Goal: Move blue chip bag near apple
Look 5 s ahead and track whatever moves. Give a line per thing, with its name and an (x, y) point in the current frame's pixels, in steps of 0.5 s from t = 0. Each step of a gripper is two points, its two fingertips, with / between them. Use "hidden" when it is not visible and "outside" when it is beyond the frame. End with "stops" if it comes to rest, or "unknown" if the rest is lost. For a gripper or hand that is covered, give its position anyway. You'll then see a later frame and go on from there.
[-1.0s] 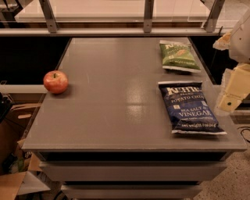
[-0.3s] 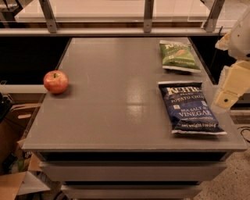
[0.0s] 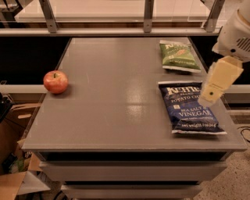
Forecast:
blue chip bag: (189, 108) (189, 108) (189, 108) (189, 108) (189, 109) (190, 106) (190, 102) (188, 96) (175, 69) (175, 60) (167, 59)
robot gripper with cream fingers: (204, 103)/(205, 84) (178, 100)/(185, 82) (159, 102)/(179, 87) (158, 110)/(190, 99) (170, 118)/(198, 109) (177, 116)/(191, 110) (180, 111)/(189, 106) (181, 104)/(188, 100) (171, 77)/(177, 73) (171, 68)/(178, 64) (163, 68)/(170, 63)

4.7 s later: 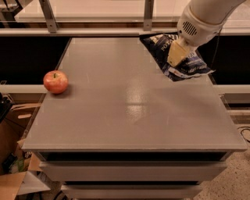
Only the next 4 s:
blue chip bag: (175, 57) (163, 60) (140, 66) (111, 75) (94, 77) (86, 76) (84, 76) (84, 78) (88, 86)
robot gripper with cream fingers: (171, 65)/(178, 61) (160, 69)/(165, 64) (139, 76)/(144, 70) (114, 83)/(117, 77) (99, 85)/(101, 78) (91, 83)/(92, 76) (90, 83)/(91, 76) (88, 86)/(90, 76) (87, 95)/(89, 75)

